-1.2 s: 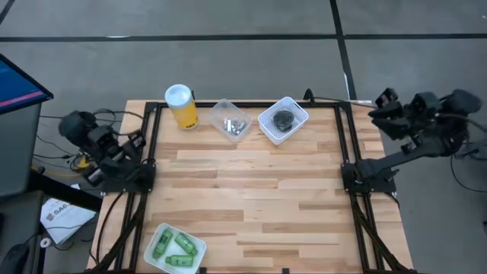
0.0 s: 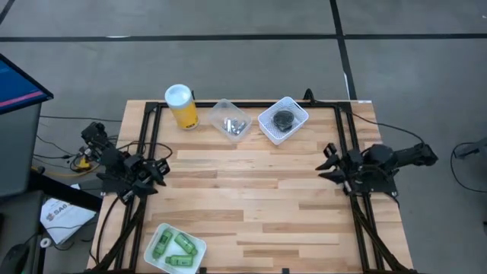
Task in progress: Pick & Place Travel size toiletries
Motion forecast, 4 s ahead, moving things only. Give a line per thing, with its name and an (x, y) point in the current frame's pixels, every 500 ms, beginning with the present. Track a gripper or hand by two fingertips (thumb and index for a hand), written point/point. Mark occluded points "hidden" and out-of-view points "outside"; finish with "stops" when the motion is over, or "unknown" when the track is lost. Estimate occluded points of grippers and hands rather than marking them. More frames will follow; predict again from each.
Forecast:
human hand: outside outside outside outside (5, 265)/(21, 262) (10, 253)/(28, 250) stops
robot's left gripper: (165, 186)/(158, 192) (174, 195)/(168, 201) stops
robot's right gripper: (320, 173)/(318, 169) (312, 180)/(310, 176) stops

